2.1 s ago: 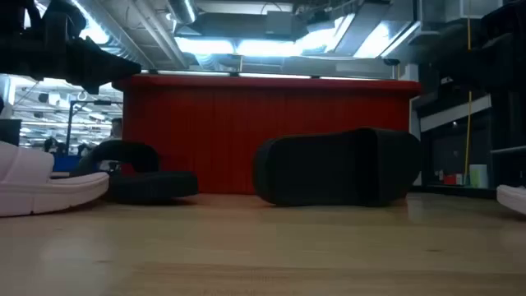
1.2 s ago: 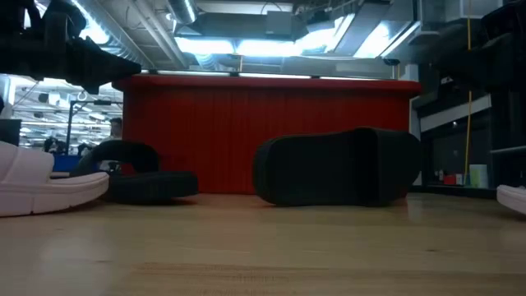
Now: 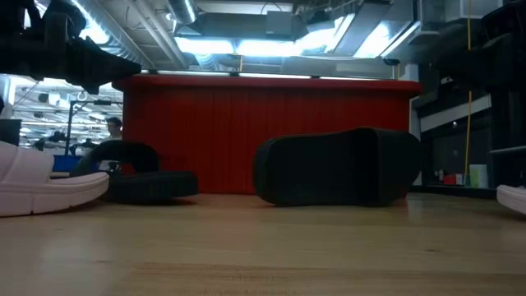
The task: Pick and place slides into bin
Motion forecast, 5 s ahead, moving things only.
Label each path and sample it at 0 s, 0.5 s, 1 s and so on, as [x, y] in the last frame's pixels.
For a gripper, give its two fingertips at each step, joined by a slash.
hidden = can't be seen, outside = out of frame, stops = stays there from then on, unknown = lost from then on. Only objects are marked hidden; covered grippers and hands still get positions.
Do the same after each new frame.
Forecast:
robot's left gripper: [140, 69]/[140, 69] [140, 69]/[140, 69] [140, 68]/[140, 68] [138, 45]/[138, 45] [138, 44]/[138, 44] [125, 3]/[125, 3] outside outside outside outside outside
robot's right gripper: [442, 55]/[441, 56] [441, 32]/[440, 33] [426, 52]/[425, 53] [426, 60]/[425, 61] [426, 60]/[425, 61] [431, 43]/[431, 44] outside outside outside outside outside

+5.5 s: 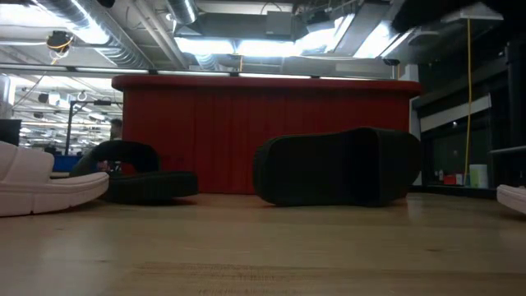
black slide sandal: [337, 167] [337, 167] [337, 167] [337, 167] [342, 168] [354, 169] [362, 170] stops
robot's right gripper: [398, 24]/[398, 24] [392, 80]/[393, 81] [366, 87]/[384, 95] [367, 123]/[393, 127] [355, 130]/[378, 132] [381, 147]/[405, 146] [383, 172]/[405, 172] [383, 163]/[383, 163] [379, 160]/[383, 160] [395, 142]/[399, 142] [392, 114]/[406, 112]

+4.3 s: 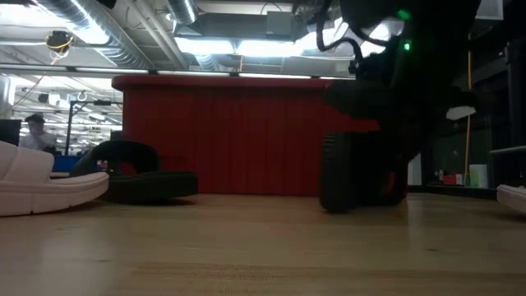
black slide sandal: [362, 170] [362, 170] [362, 170] [362, 170] [361, 170] [361, 170] [371, 161] [377, 81] [331, 34] [288, 3] [288, 5]
robot's right gripper: [394, 169]/[399, 168] [393, 123]/[396, 123] [406, 117]/[433, 112] [396, 148]/[424, 142] [383, 166]/[409, 163] [394, 166]/[414, 162] [404, 162]/[407, 162] [405, 95]/[407, 95] outside outside outside

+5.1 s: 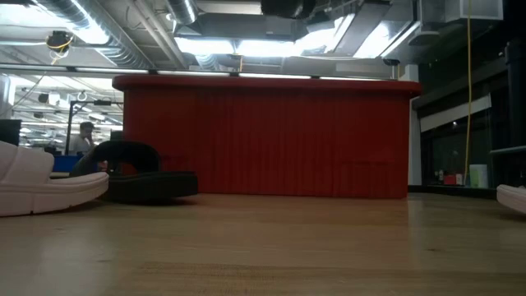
black slide sandal: [288, 6] [309, 26] [326, 44] [337, 60] hidden hidden hidden hidden hidden hidden hidden
robot's right gripper: outside [322, 26]/[323, 26] [338, 46]/[339, 45] [344, 52]/[344, 51] [348, 75]/[348, 75] [345, 103]/[345, 103] [344, 121]/[344, 120] [352, 132]/[352, 132] [348, 136]/[348, 135] [350, 151]/[350, 151] [348, 155]/[348, 154]

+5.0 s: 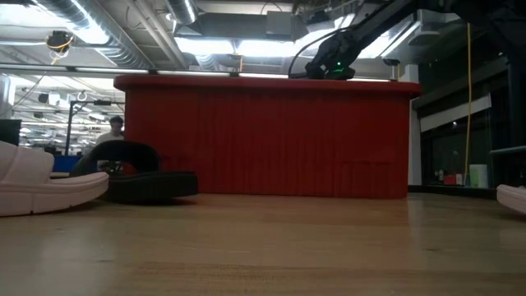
robot's right gripper: [348, 155]/[348, 154] [346, 159]/[347, 153] [339, 163]/[341, 156] [337, 163]/[340, 155] [331, 144]/[335, 138] [330, 118]/[335, 114] [304, 112]/[306, 112] [287, 109]/[288, 109] [299, 44]/[299, 44] outside outside

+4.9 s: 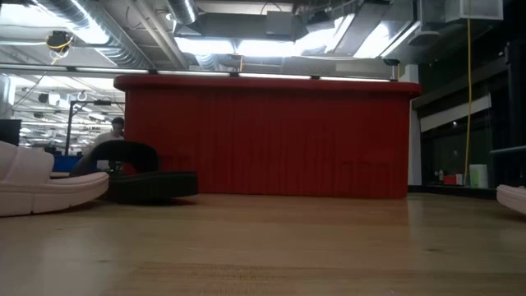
black slide sandal: [133, 174] [133, 174] [133, 174] [133, 174] [133, 174] [133, 174] [133, 174] [133, 174] [135, 174] [132, 172] [122, 169]
pink slide sandal: [39, 184] [39, 184] [39, 184] [39, 184] [39, 184] [39, 184] [39, 184] [39, 184] [39, 184] [35, 184] [25, 185]
robot's left gripper: outside [108, 39]/[108, 39] [103, 57]/[104, 56] [110, 65]/[110, 64] [103, 105]/[109, 110] [99, 129]/[106, 139] [91, 138]/[101, 151] [96, 144]/[107, 156] [96, 152]/[108, 164] [103, 153]/[111, 162] [96, 156]/[97, 157]

